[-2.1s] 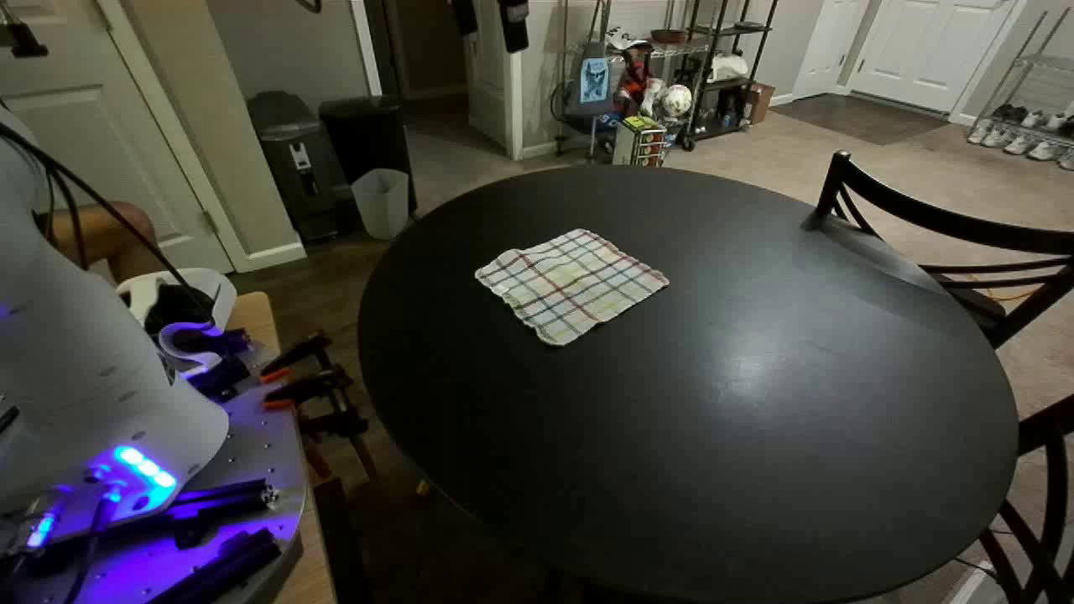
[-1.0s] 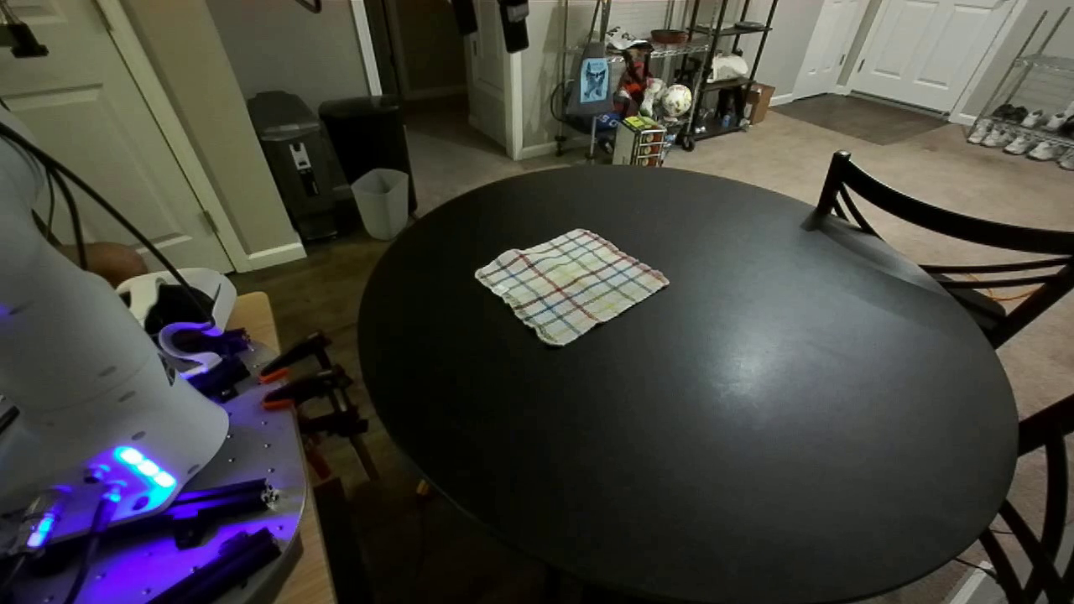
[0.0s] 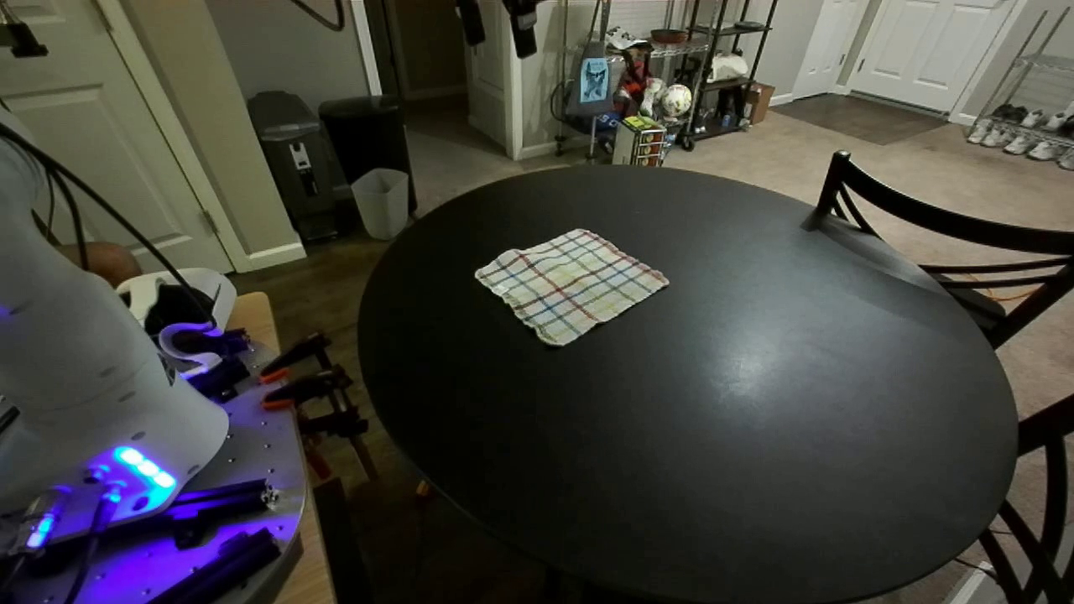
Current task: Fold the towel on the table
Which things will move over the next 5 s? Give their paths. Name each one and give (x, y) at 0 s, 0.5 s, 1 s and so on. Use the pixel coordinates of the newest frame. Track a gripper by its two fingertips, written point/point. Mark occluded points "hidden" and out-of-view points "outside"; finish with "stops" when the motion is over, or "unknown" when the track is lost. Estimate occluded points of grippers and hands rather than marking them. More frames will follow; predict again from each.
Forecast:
gripper: (525, 55)/(480, 44) (560, 132)/(522, 126) (563, 207)/(528, 195) (548, 219)/(513, 208) (526, 222)/(493, 211) (476, 238)/(447, 230) (501, 231)/(470, 231) (524, 237)/(494, 241) (533, 255)/(504, 259) (532, 257)/(508, 260) (524, 260)/(515, 261)

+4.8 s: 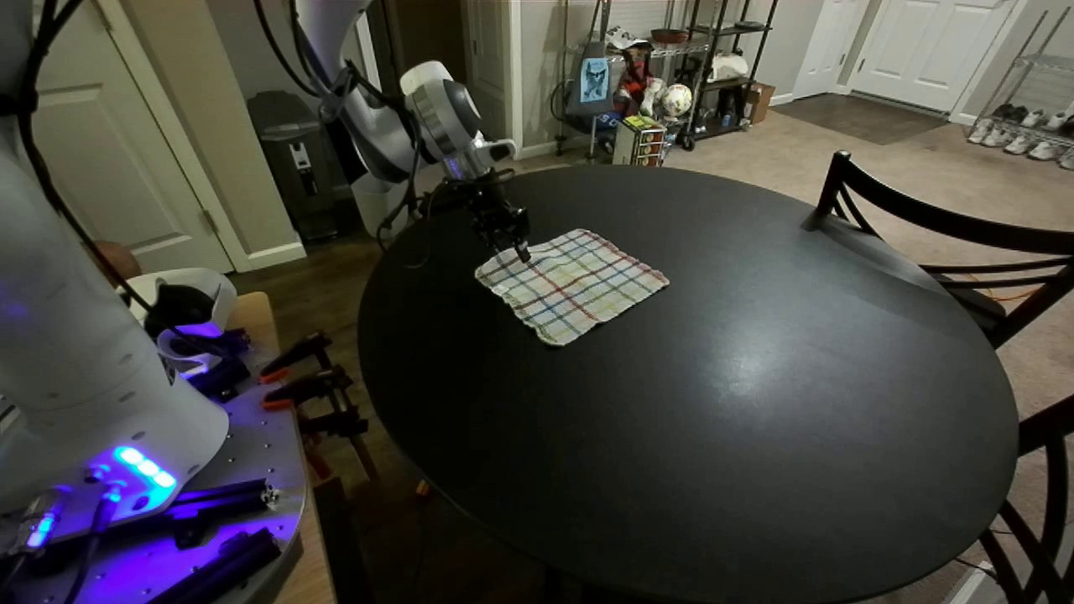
plaid towel: (571, 285) (571, 285) (556, 278) (546, 274) (549, 275) (552, 277) (556, 283) (561, 286) stops
gripper: (527, 259)/(512, 261) (519, 261)/(518, 261) (510, 251)/(509, 251) (502, 240)/(501, 239) (503, 244)/(502, 243) (522, 249)/(521, 249) (532, 262)/(531, 261) (544, 268)/(543, 267) (559, 261)/(558, 260) (552, 276)/(542, 268) (548, 281)/(525, 263)

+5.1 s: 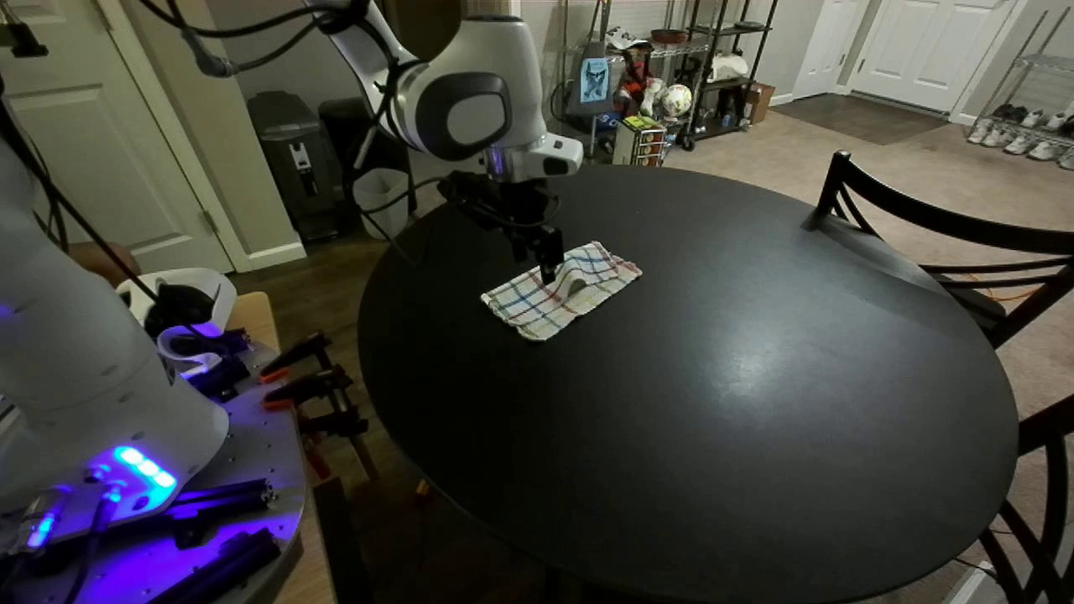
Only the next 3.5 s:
gripper: (547, 281)/(522, 261) (530, 268)/(503, 246) (537, 268)/(510, 246) (552, 264)/(525, 243) (548, 263)/(520, 241) (486, 239)/(459, 217) (451, 224)/(426, 200) unknown

